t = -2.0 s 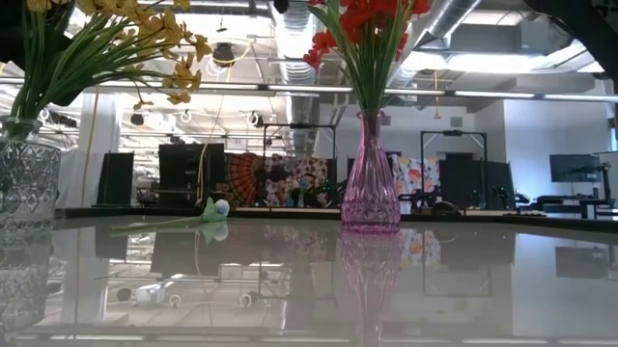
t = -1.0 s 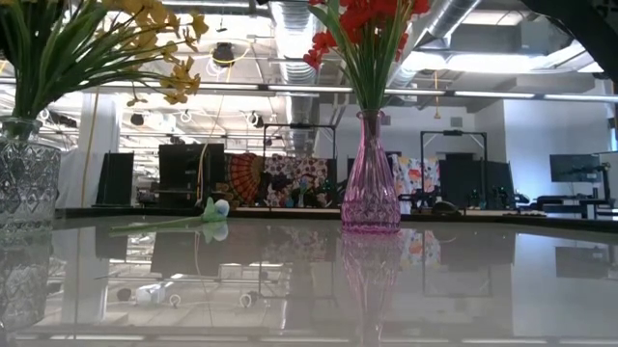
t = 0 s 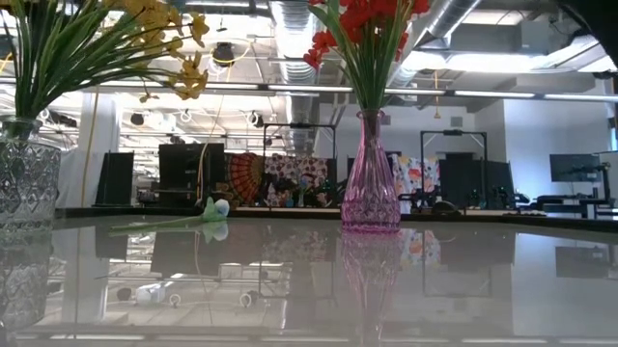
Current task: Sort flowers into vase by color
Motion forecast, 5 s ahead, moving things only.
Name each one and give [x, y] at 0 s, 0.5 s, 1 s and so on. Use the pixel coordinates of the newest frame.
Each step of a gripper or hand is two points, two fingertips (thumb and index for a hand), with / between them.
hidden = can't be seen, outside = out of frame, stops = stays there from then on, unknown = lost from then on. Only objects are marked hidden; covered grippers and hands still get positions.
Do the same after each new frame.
pale blue tulip: [183, 220] [183, 220] [183, 220] [183, 220] [183, 220] [183, 220] [183, 220] [183, 220] [183, 220] [185, 219] [214, 212]
robot's left gripper: [102, 24]/[97, 6] [120, 61]/[120, 48] [156, 13]/outside outside outside outside [241, 13]/[244, 6] [238, 137]/[244, 134] [208, 199]/[216, 197] [201, 221]/[210, 219] [204, 225]/[208, 224]

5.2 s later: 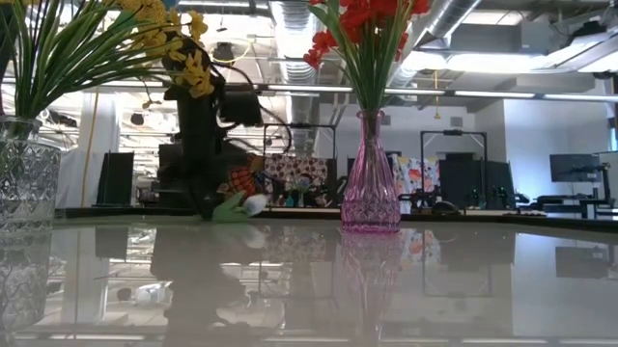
pale blue tulip: [233, 208] hidden hidden hidden hidden hidden hidden hidden hidden [22, 67] [25, 64]
robot's left gripper: [209, 218]/[209, 218] [242, 74]/[242, 74] outside outside outside outside outside outside outside outside outside

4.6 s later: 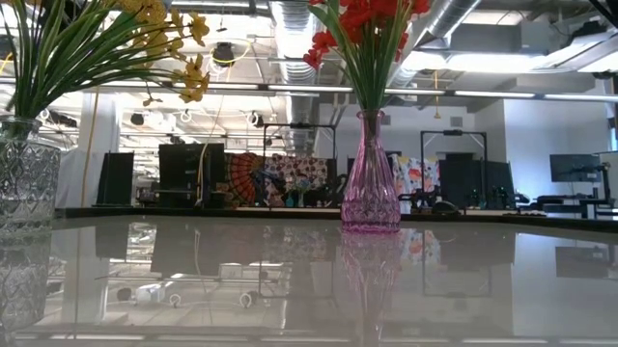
pale blue tulip: [23, 67] [25, 63] [25, 63] [24, 59] [24, 56] [23, 53] hidden hidden hidden hidden hidden

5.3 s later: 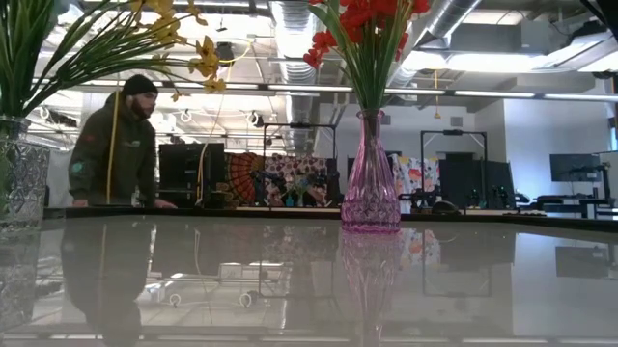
pale blue tulip: hidden hidden hidden hidden hidden hidden hidden [48, 29] [47, 42] hidden hidden
yellow flower bunch: [103, 53] [103, 53] [103, 53] [103, 53] [103, 53] [103, 53] [103, 53] [103, 53] [111, 49] [118, 46] [118, 46]
hand on the right: [162, 207]/[177, 207] [171, 207]/[179, 208] [209, 208]/[219, 208] outside outside outside outside outside outside outside outside
robot's left gripper: outside outside outside outside [138, 17]/[138, 17] [110, 51]/[110, 51] [110, 57]/[110, 57] [134, 92]/[134, 92] [156, 76]/[156, 76] [159, 59]/[159, 58] [152, 48]/[153, 26]
robot's right gripper: outside outside outside outside outside [444, 3]/[444, 4] [445, 78]/[445, 79] [440, 89]/[440, 89] [444, 79]/[444, 80] [441, 84]/[441, 84] [440, 86]/[440, 87]

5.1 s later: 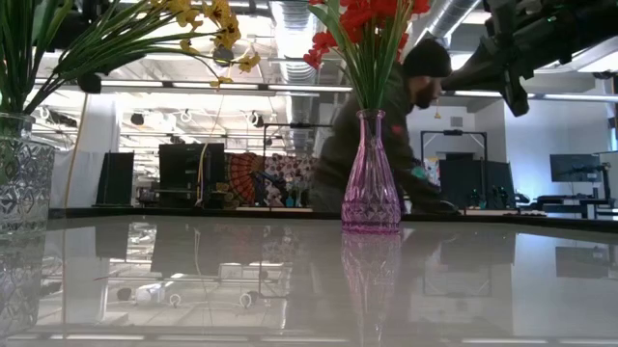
pale blue tulip: hidden hidden hidden [50, 59] [57, 53] [64, 47] [67, 42] [53, 41] hidden hidden hidden
robot's left gripper: [147, 54]/[150, 31] [124, 73]/[127, 48] [83, 59]/[101, 42] [95, 110]/[119, 102] [137, 70]/[148, 51] [135, 40]/[146, 24] [173, 103]/[189, 100] [167, 136]/[183, 133] [151, 170]/[168, 161] [145, 162]/[159, 151] [152, 151]/[163, 138]
robot's right gripper: [440, 86]/[440, 87] [438, 82]/[438, 82] [437, 79]/[438, 80] [437, 79]/[438, 80] [437, 79]/[438, 80] [437, 79]/[438, 80] [438, 80]/[438, 81] [436, 83]/[437, 84] [432, 94]/[432, 95] [422, 67]/[422, 68] [396, 66]/[396, 66]

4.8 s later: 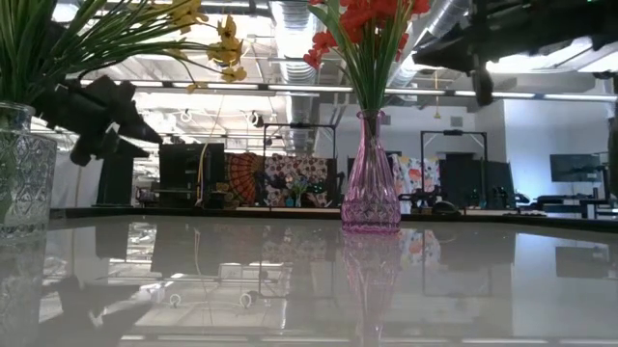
robot's left gripper: [149, 157]/[161, 145] [158, 148]/[165, 134] [164, 137]/[164, 137] [164, 130]/[164, 130] [162, 127]/[162, 127] [168, 124]/[168, 124] stops
robot's right gripper: [415, 60]/[415, 61] [408, 76]/[408, 77] [450, 98]/[450, 98] [483, 128]/[483, 128] [492, 129]/[491, 130] stops

